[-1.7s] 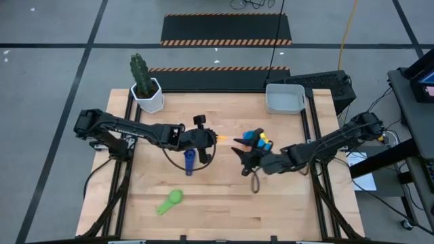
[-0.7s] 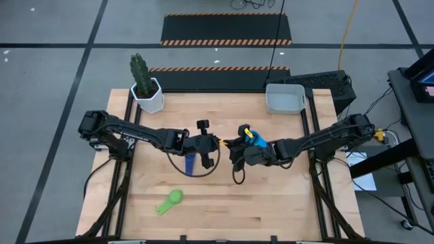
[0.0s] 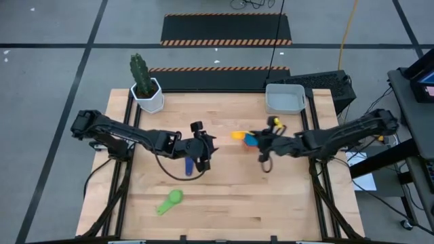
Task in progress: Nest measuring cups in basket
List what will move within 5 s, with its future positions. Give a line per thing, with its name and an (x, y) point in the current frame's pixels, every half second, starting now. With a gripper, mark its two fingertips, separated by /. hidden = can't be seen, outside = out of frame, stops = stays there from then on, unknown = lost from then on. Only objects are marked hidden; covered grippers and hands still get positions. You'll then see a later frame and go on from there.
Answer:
yellow measuring cup: (242, 135) (250, 135) (256, 134) (256, 135) (256, 137) stops
robot's left gripper: (216, 138)/(218, 147) (216, 139)/(217, 146) (217, 136)/(219, 143) (217, 136)/(218, 143) (217, 136)/(218, 143) (219, 137)/(219, 144) (222, 134)/(223, 141) (222, 134)/(223, 141) (216, 139)/(217, 146) (195, 151)/(195, 157) (178, 187)/(176, 194)
robot's right gripper: (250, 132)/(250, 132) (265, 133)/(265, 133) (266, 134)/(267, 133) (266, 136)/(267, 131) (267, 143)/(268, 137) (270, 143)/(271, 138) (273, 128)/(277, 123) (268, 138)/(268, 136) (267, 141)/(267, 139) (265, 137)/(266, 134) (264, 144)/(264, 141)

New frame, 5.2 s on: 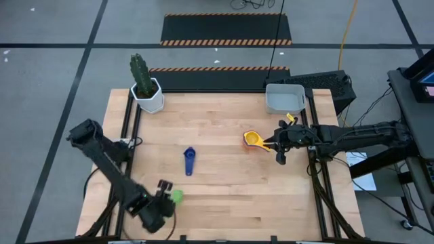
green measuring cup: (171, 201) (171, 201) (171, 201) (183, 189) (188, 183) (189, 179) (192, 173) (206, 160) (219, 147) (228, 139) (234, 137)
dark blue measuring cup: (189, 160) (189, 160) (189, 160) (190, 159) (190, 155) (189, 151) stops
robot's left gripper: (170, 204)/(167, 211) (160, 210)/(156, 221) (163, 207)/(160, 215) (170, 204)/(169, 205) (178, 195)/(176, 202) (180, 193)/(178, 197) (187, 183)/(186, 183) (205, 162)/(205, 162) (216, 151)/(216, 151) (219, 146)/(219, 147) (219, 139)/(220, 145)
robot's right gripper: (263, 145)/(264, 142) (262, 148)/(262, 145) (263, 153)/(263, 151) (262, 154)/(262, 151) (262, 155)/(262, 153) (262, 156)/(262, 153) (257, 153)/(257, 150) (232, 159)/(232, 155) (221, 154)/(222, 147) (221, 144)/(221, 142) (226, 140)/(227, 140)

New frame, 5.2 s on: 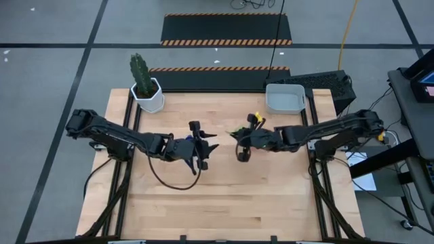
green measuring cup: (239, 133) (238, 129) (233, 131) (231, 133) (230, 136) (229, 135) (227, 135) (221, 144) (212, 161) stops
robot's left gripper: (217, 135)/(219, 144) (222, 142)/(223, 151) (225, 137)/(226, 146) (227, 136)/(228, 145) (228, 134)/(229, 143) (231, 140)/(231, 143) (230, 143)/(230, 144) (216, 151)/(216, 151) (203, 165)/(203, 165) stops
robot's right gripper: (230, 135)/(230, 135) (234, 128)/(234, 128) (231, 132)/(231, 132) (230, 134)/(230, 134) (229, 137)/(229, 137) (229, 137)/(229, 137) (229, 139)/(229, 137) (242, 142)/(242, 134) (237, 154)/(236, 143) (228, 162)/(227, 153) (225, 158)/(225, 157)

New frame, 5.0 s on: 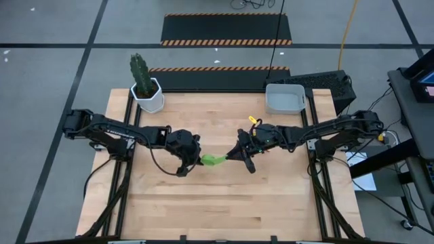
green measuring cup: (213, 160) (218, 151) (239, 152) (250, 143) (255, 137) (255, 136) (254, 138) stops
robot's left gripper: (203, 164)/(203, 165) (207, 152)/(206, 160) (206, 150)/(205, 159) (208, 154)/(206, 162) stops
robot's right gripper: (225, 158)/(225, 157) (230, 153)/(230, 153) (251, 154)/(251, 154) (264, 145)/(264, 145) (266, 142)/(266, 142) (267, 142)/(267, 141) (266, 143)/(266, 143) (266, 143)/(267, 141) (266, 146)/(268, 143) (268, 149)/(270, 146) (263, 146)/(267, 140)

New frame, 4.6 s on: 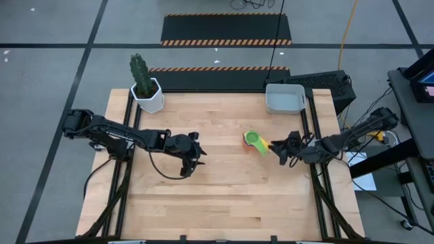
yellow measuring cup: (255, 140) (255, 140) (255, 140) (255, 140) (255, 140) (255, 140) (251, 136) (246, 133) stops
green measuring cup: (255, 141) (255, 141) (255, 141) (255, 140) (255, 140) (255, 139) (251, 136) stops
light blue measuring cup: (256, 140) (256, 140) (256, 140) (256, 140) (256, 140) (256, 140) (251, 137) (246, 134) stops
orange measuring cup: (254, 142) (254, 142) (254, 142) (254, 142) (254, 142) (254, 142) (250, 139) (245, 136) stops
robot's left gripper: (206, 155)/(205, 163) (209, 151)/(208, 160) (209, 149)/(208, 158) (210, 149)/(208, 157) (210, 149)/(208, 157) (210, 148)/(208, 156) (204, 150)/(202, 158) (198, 151)/(197, 159) (188, 149)/(186, 157) (186, 144)/(184, 151) (188, 144)/(185, 150)
robot's right gripper: (268, 146)/(271, 142) (262, 148)/(267, 142) (258, 148)/(267, 136) (259, 150)/(268, 137) (261, 149)/(270, 137) (261, 151)/(265, 143) (258, 145)/(260, 140) (253, 139)/(255, 134) (254, 140)/(256, 133) (257, 142)/(261, 134) (259, 145)/(262, 136)

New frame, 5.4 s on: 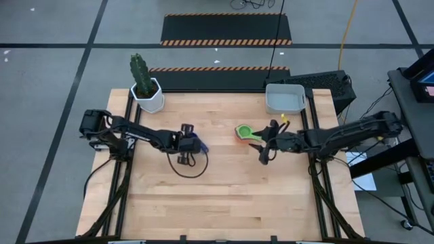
dark blue measuring cup: (198, 142) (222, 129) (243, 125) (251, 129) (251, 134) stops
robot's left gripper: (193, 142)/(193, 143) (217, 132)/(217, 133) (238, 128)/(238, 129) (246, 132)/(247, 133) (245, 132)/(247, 136) (245, 133)/(247, 139) (221, 132)/(222, 138) (213, 139)/(214, 145) stops
robot's right gripper: (249, 144)/(252, 135) (244, 148)/(247, 138) (265, 142)/(270, 131) (268, 143)/(272, 132) (268, 143)/(272, 132) (265, 147)/(269, 136) (255, 147)/(261, 136) (255, 145)/(260, 132) stops

